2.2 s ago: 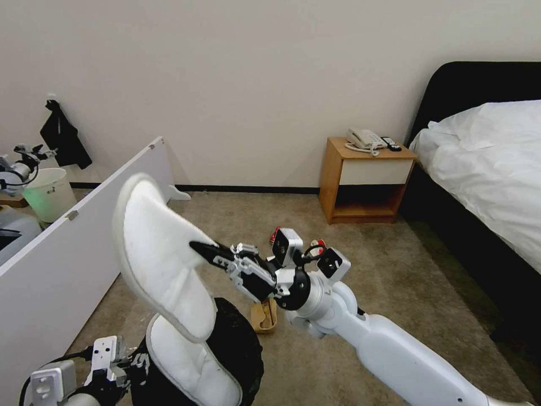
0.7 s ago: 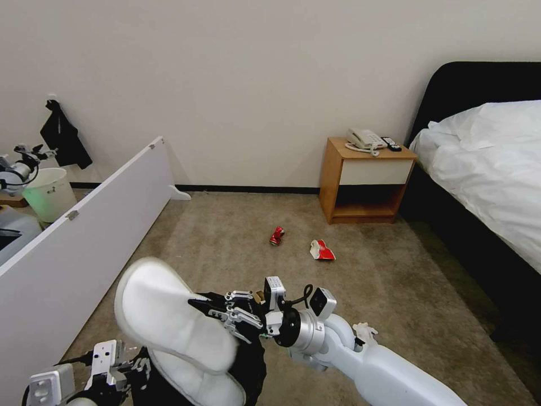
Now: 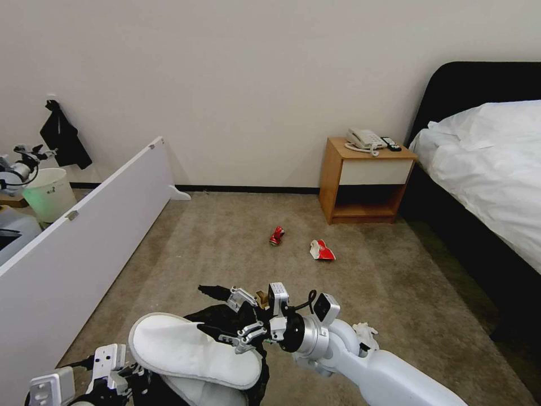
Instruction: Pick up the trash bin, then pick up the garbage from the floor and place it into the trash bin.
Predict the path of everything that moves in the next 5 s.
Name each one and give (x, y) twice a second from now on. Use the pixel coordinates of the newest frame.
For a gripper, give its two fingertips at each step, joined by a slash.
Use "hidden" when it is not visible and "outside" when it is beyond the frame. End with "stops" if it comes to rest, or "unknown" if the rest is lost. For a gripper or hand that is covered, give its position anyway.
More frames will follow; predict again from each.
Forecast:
trash bin with black liner: (202, 374) (199, 369) (196, 359) (197, 353) (195, 356) (196, 354) stops
white slipper: (194, 352) (191, 347) (189, 338) (189, 332) stops
white slipper: (200, 377) (196, 372) (194, 365) (194, 359) stops
crumpled white tissue: (366, 337) hidden (366, 337) (366, 337) (366, 337) (366, 337) (366, 337) (367, 339) (370, 350) (374, 363) (380, 379)
brown paper bag: (264, 313) (264, 313) (264, 313) (264, 313) (264, 313) (264, 313) (264, 313) (264, 315) (264, 324) (264, 335) (263, 349)
robot's left gripper: (153, 358)/(155, 358) (149, 353)/(151, 353) (147, 342)/(149, 342) (149, 337)/(150, 337) (147, 340)/(149, 339) (148, 339)/(150, 338) stops
robot's right gripper: (202, 292)/(204, 329) (239, 258)/(236, 291) (342, 250)/(323, 269) (413, 282)/(381, 292) (422, 324)/(385, 327) (438, 345)/(398, 348) (439, 361)/(399, 366) (435, 355)/(396, 364) (434, 354)/(396, 363) stops

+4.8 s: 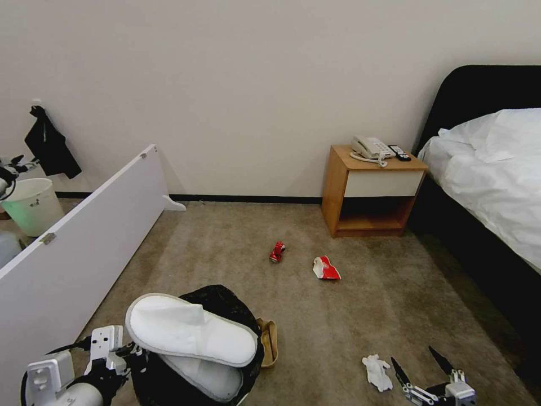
trash bin with black liner: (198, 352) (198, 352) (194, 354) (190, 358) (188, 360) (187, 362) (187, 362) (187, 362) (187, 363) (188, 368) (189, 373)
white slipper: (191, 331) (191, 331) (188, 332) (183, 337) (182, 339) (180, 341) (180, 341) (180, 341) (181, 342) (183, 346) (185, 351)
white slipper: (195, 358) (195, 358) (192, 360) (188, 364) (186, 366) (185, 368) (184, 368) (185, 368) (185, 369) (187, 374) (188, 379)
crumpled white tissue: (377, 372) (384, 389) (384, 389) (384, 389) (384, 389) (384, 389) (384, 389) (387, 383) (392, 375) (360, 291) (301, 210)
brown paper bag: (263, 343) (264, 359) stops
robot's left gripper: (149, 336)/(151, 336) (149, 336)/(151, 335) (146, 338)/(148, 337) (140, 344)/(142, 344) (139, 347)/(141, 346) (138, 348)/(140, 347) (137, 348)/(139, 348) (137, 349)/(139, 348) (137, 349)/(139, 349) (140, 353)/(142, 352) (142, 358)/(144, 358)
robot's right gripper: (432, 352)/(394, 362) (430, 351)/(393, 361) (425, 351)/(388, 359) (416, 370)/(382, 372) (402, 380)/(370, 383) (396, 385)/(365, 387) (391, 386)/(372, 386) (390, 387)/(388, 387) (394, 379)/(394, 379) (374, 287)/(374, 287) (306, 189)/(305, 189)

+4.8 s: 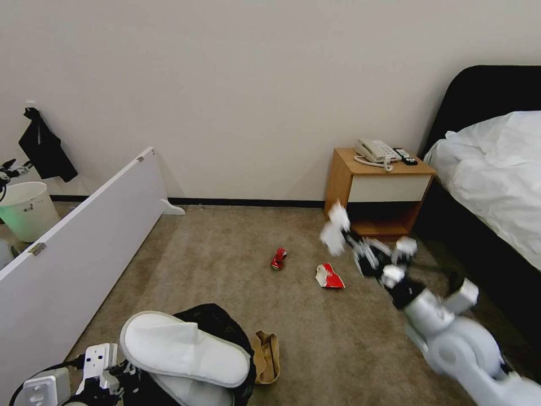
crumpled white tissue: (336, 228) (249, 183) (202, 241) (210, 294) (215, 325) (208, 344) (209, 349) (210, 350) (211, 351) (211, 348) (208, 347)
robot's right gripper: (336, 220)/(336, 220) (249, 187)/(249, 187) (195, 240)/(194, 240) (215, 287)/(214, 288) (212, 330)/(212, 331) (204, 346)/(204, 347) (206, 348)/(206, 348) (209, 352)/(209, 352) (212, 345)/(203, 362) (224, 329)/(203, 364) (256, 303)/(237, 337)

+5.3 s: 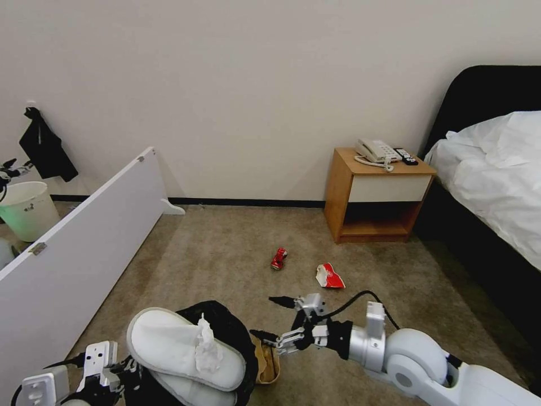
trash bin with black liner: (191, 368) (183, 367) (180, 365) (177, 364) (176, 363) (178, 364) (180, 364) stops
white slipper: (185, 350) (177, 348) (174, 347) (171, 345) (171, 344) (172, 344) (174, 345) stops
white slipper: (189, 374) (181, 372) (178, 370) (176, 368) (175, 367) (176, 368) (178, 369) stops
crumpled white tissue: (207, 346) (200, 344) (197, 342) (194, 340) (193, 339) (195, 340) (196, 341) stops
robot's left gripper: (142, 354)/(144, 353) (133, 353)/(135, 352) (133, 351)/(136, 351) (128, 350)/(130, 350) (126, 349)/(128, 349) (129, 350)/(131, 350) (130, 349)/(132, 349) stops
robot's right gripper: (274, 300)/(255, 332) (313, 276)/(290, 295) (362, 278)/(332, 290) (356, 302)/(325, 311) (335, 332)/(306, 342) (317, 338)/(289, 348) (304, 340)/(276, 347) (288, 346)/(260, 349) (292, 342)/(265, 344) (289, 333)/(262, 336) (283, 339)/(266, 340)

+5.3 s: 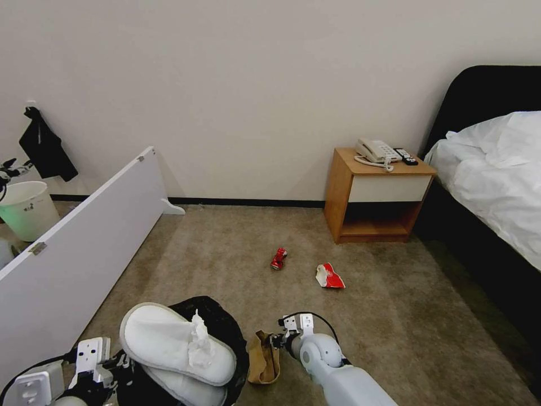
brown paper bag: (264, 359) (264, 359) (264, 359) (264, 359) (264, 359) (264, 359) (264, 359) (264, 358) (267, 356) (277, 353) (303, 317)
robot's right gripper: (278, 337)/(270, 338) (276, 339)/(276, 339) (274, 336)/(272, 337) (283, 335)/(266, 336) (295, 340)/(269, 342) (290, 334)/(265, 337) (288, 335)/(263, 339) (281, 343)/(268, 344) (277, 342)/(276, 342) (278, 341)/(278, 341) (308, 293)/(308, 293)

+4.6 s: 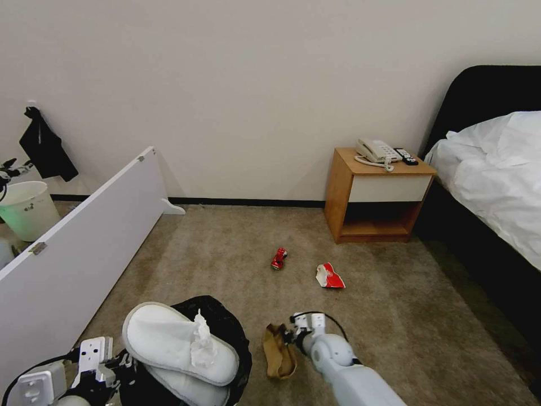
trash bin with black liner: (186, 363) (191, 366) (195, 370) (199, 373) (200, 373) (199, 371) (199, 372) (197, 375) stops
white slipper: (180, 343) (186, 348) (190, 351) (193, 355) (194, 354) (194, 352) (193, 354) (193, 357) (195, 360) (200, 363) (199, 365)
white slipper: (184, 367) (189, 370) (193, 374) (197, 378) (198, 377) (197, 376) (197, 377) (196, 380) (196, 383) stops
crumpled white tissue: (203, 340) (208, 344) (212, 348) (216, 351) (217, 352) (217, 352) (217, 354) hidden hidden hidden hidden
brown paper bag: (279, 352) (309, 308) (283, 283) (257, 259) (229, 271) (205, 306) (198, 336) (193, 355) (193, 357) (201, 359) (213, 365)
robot's left gripper: (136, 348)/(138, 347) (143, 349)/(145, 348) (149, 357)/(151, 357) (151, 358)/(153, 358) (151, 355)/(153, 355) (151, 353)/(153, 353) (150, 356)/(152, 355) stops
robot's right gripper: (282, 336)/(281, 336) (316, 282)/(316, 282) (328, 218)/(328, 218) (293, 200)/(292, 200) (243, 228)/(243, 228) (222, 268)/(222, 268) (210, 298)/(210, 299) (204, 324)/(204, 324) (195, 321)/(195, 321) (206, 325)/(206, 325) (220, 333)/(220, 333)

